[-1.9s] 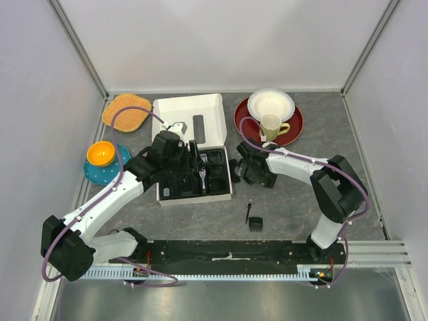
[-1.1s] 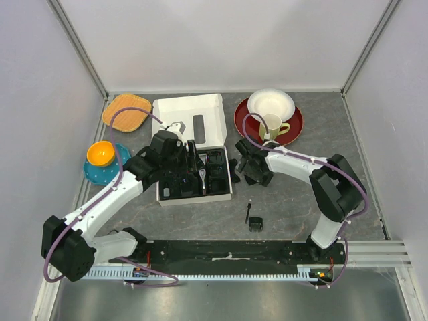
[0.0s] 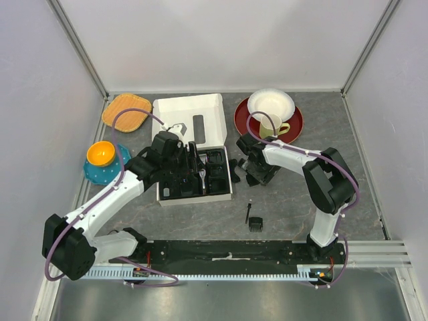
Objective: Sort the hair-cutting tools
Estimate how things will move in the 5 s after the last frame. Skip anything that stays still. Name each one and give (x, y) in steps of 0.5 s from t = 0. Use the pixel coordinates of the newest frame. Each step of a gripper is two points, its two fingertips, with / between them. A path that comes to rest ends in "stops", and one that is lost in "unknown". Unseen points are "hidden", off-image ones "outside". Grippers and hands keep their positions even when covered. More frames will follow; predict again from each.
small black comb guard: (252, 179) (252, 179) (251, 180) (248, 175) (246, 164) (243, 162) (242, 162) (238, 163) (209, 164) (212, 168) (214, 170)
robot's left gripper: (189, 166)/(204, 165) (192, 168)/(206, 167) (198, 170)/(212, 169) (214, 174)/(225, 175) (226, 170)/(236, 172) (238, 166)/(247, 167) (241, 160)/(242, 160) (236, 163)/(236, 163) (213, 165)/(213, 165) (215, 170)/(215, 170) (218, 170)/(218, 170)
robot's right gripper: (250, 174)/(262, 184) (249, 174)/(261, 185) (249, 176)/(258, 184) (249, 170)/(257, 179) (249, 156)/(256, 165) (244, 154)/(251, 163) (242, 154)/(248, 163) (244, 151)/(257, 168) (250, 169)/(269, 179) (251, 179)/(269, 187) (251, 183)/(270, 190)

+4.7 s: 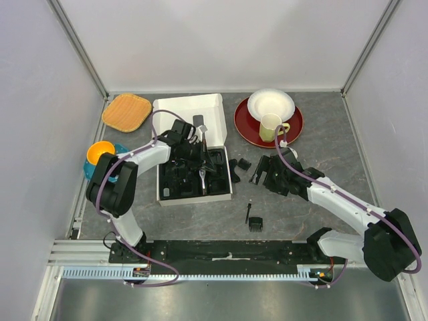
robot's left gripper: (216, 170)/(216, 170) (213, 172)/(217, 171) (207, 168)/(214, 166) (214, 165)/(219, 164) (217, 167)/(221, 166) (217, 168)/(221, 168) (211, 161)/(221, 160) (196, 153)/(210, 151) (193, 161)/(207, 159) stops
robot's right gripper: (251, 181)/(269, 188) (252, 184)/(270, 191) (252, 186)/(270, 193) (252, 188)/(271, 195) (252, 188)/(271, 195) (252, 189)/(270, 196) (252, 179)/(271, 187) (243, 151)/(261, 161) (241, 157)/(259, 166) (240, 159)/(256, 167) (243, 161)/(252, 166)

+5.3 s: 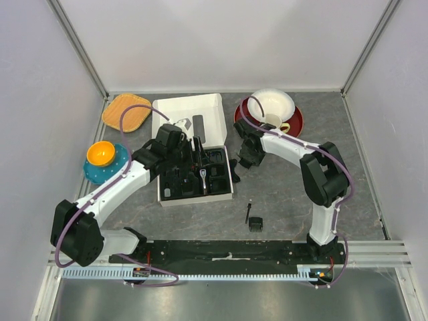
small black comb guard: (245, 162) (246, 156) (244, 149) (243, 147) (243, 146) (236, 144) (214, 139) (211, 151) (213, 154) stops
robot's left gripper: (196, 164)/(210, 162) (219, 165)/(230, 165) (236, 152)/(247, 154) (240, 150)/(245, 151) (242, 147)/(244, 147) (242, 147)/(242, 147) (215, 140)/(215, 140) (214, 151)/(214, 151) (215, 153)/(215, 153) (216, 154)/(216, 154) (215, 156)/(215, 156)
robot's right gripper: (244, 158)/(253, 163) (246, 146)/(254, 154) (244, 142)/(251, 151) (243, 140)/(250, 149) (243, 139)/(250, 148) (241, 138)/(254, 154) (261, 140)/(276, 155) (268, 165)/(284, 178) (265, 169)/(282, 182) (265, 171)/(282, 184) (264, 173)/(281, 185)

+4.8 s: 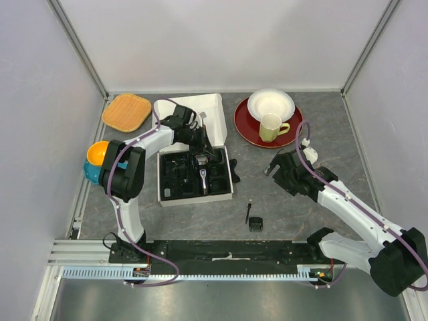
robot's left gripper: (216, 155)/(216, 155) (215, 156)/(215, 156) (207, 157)/(214, 154) (209, 152)/(213, 151) (211, 157)/(214, 156) (205, 142)/(213, 140) (173, 151)/(185, 149) (158, 163)/(173, 159) (156, 178)/(172, 173) (155, 179)/(171, 173) (155, 182)/(171, 175)
robot's right gripper: (265, 172)/(281, 185) (263, 173)/(280, 185) (262, 173)/(278, 186) (261, 174)/(278, 187) (261, 175)/(278, 187) (260, 180)/(279, 189) (247, 203)/(259, 204) (243, 208)/(248, 208) (242, 209)/(248, 208) (243, 211)/(245, 211) (244, 210)/(244, 210)

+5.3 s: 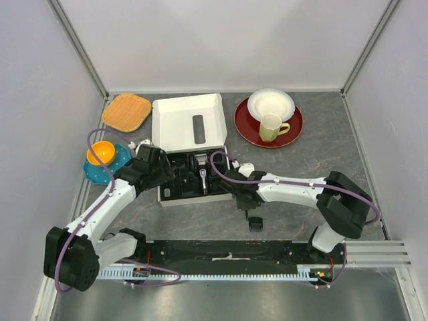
thin black cleaning brush: (245, 211) (246, 199) (241, 190) hidden hidden hidden hidden hidden hidden hidden hidden
robot's left gripper: (156, 182)/(172, 174) (156, 183)/(172, 176) (165, 184)/(178, 177) (158, 166)/(172, 159) (141, 166)/(157, 160) (142, 169)/(158, 163) stops
robot's right gripper: (247, 207)/(247, 207) (247, 195)/(247, 195) (243, 186)/(243, 186) (222, 178)/(222, 178) (190, 176)/(190, 176) (183, 176)/(183, 176) (182, 179)/(182, 179) (182, 180)/(182, 180) (184, 182)/(184, 182) stops

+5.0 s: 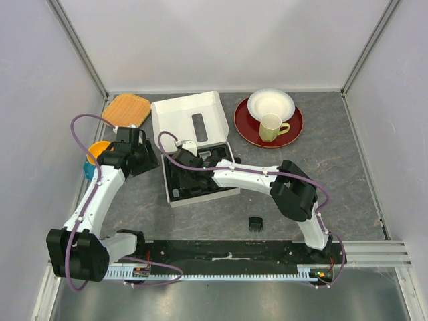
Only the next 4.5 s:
robot's left gripper: (143, 170)/(158, 164) (143, 170)/(158, 164) (143, 170)/(158, 164) (143, 170)/(158, 164) (143, 170)/(158, 164) (144, 169)/(159, 163) (151, 168)/(166, 162) stops
robot's right gripper: (182, 182)/(186, 182) (184, 182)/(184, 182) (184, 184)/(184, 184) (184, 185)/(184, 185) (184, 184)/(184, 184) (191, 164)/(196, 163) (235, 189)/(258, 187) (243, 208)/(265, 205) (247, 218)/(266, 216) (247, 220)/(259, 219)

